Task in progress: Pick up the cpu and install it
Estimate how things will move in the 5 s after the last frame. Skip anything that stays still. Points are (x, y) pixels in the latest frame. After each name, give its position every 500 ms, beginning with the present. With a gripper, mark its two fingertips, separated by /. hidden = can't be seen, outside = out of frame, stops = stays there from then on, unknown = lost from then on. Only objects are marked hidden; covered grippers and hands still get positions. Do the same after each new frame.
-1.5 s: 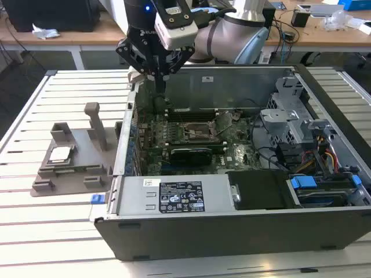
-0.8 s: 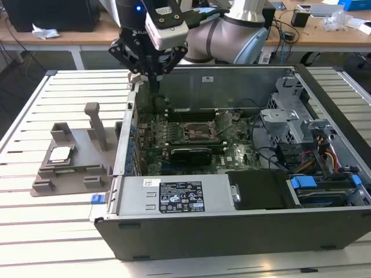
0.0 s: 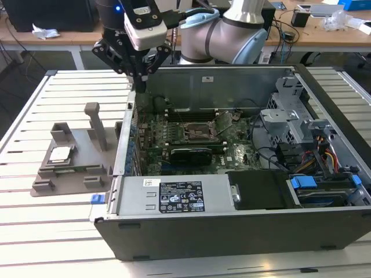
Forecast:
gripper: (142, 91)/(142, 91) (134, 91)/(134, 91) (125, 91)/(125, 91) (114, 91)/(113, 91) (107, 91)/(107, 91) (100, 91)/(99, 91) (94, 92)/(93, 92) (86, 92)/(85, 92) (77, 92)/(76, 92) (70, 92)/(69, 92) (62, 92)/(62, 92)

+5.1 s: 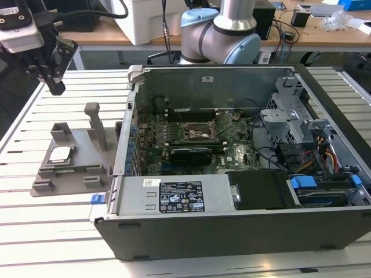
gripper: (61, 92)/(60, 92) (51, 92)/(50, 92) (43, 93)/(43, 93) (35, 93)/(35, 93) (26, 93)/(25, 93) (22, 93)/(22, 93) (22, 93)/(22, 93) (22, 93)/(21, 93) (22, 93)/(21, 93) (31, 93)/(11, 92) (33, 93)/(9, 92)

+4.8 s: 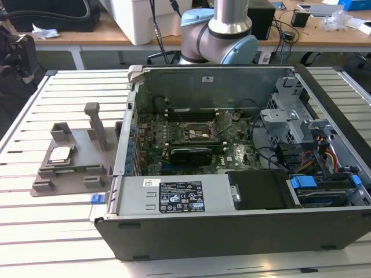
gripper: (33, 92)/(9, 92) (34, 95)/(10, 94) (35, 96)/(11, 96) (36, 99)/(13, 98) (37, 101)/(14, 100) (38, 102)/(14, 102) (40, 105)/(16, 105) (41, 108)/(18, 108) (43, 111)/(20, 111) (44, 113)/(21, 113) (44, 115)/(22, 114)

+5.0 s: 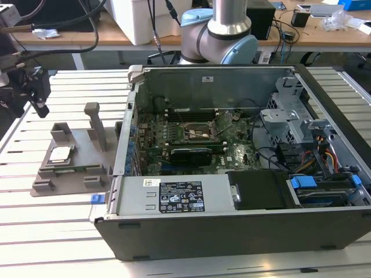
gripper: (44, 115)/(22, 114) (45, 116)/(23, 116) (46, 118)/(24, 118) (48, 121)/(26, 120) (50, 126)/(29, 125) (51, 129)/(29, 129) (53, 132)/(31, 133) (56, 132)/(35, 133) (57, 135)/(36, 136) (59, 138)/(38, 139) (60, 140)/(40, 142)

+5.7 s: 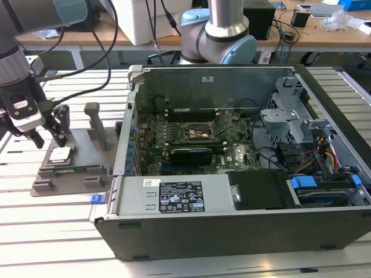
gripper: (62, 145)/(42, 146) (64, 147)/(44, 148) (66, 149)/(47, 151) (67, 150)/(48, 151) (68, 151)/(49, 153) (69, 152)/(50, 154) (68, 152)/(49, 154) (70, 152)/(48, 154) (70, 153)/(48, 155) stops

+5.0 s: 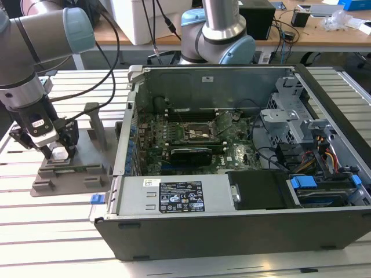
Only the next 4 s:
silver square CPU: (60, 153) (60, 153) (60, 153) (60, 153) (59, 151) (56, 147) (54, 142) (51, 137) (49, 133)
gripper: (71, 155)/(49, 157) (69, 155)/(51, 157) (70, 155)/(51, 157) (70, 155)/(51, 157) (68, 152)/(49, 154) (66, 148)/(47, 150) (64, 143)/(45, 145) (62, 139)/(42, 140) (60, 134)/(40, 136)

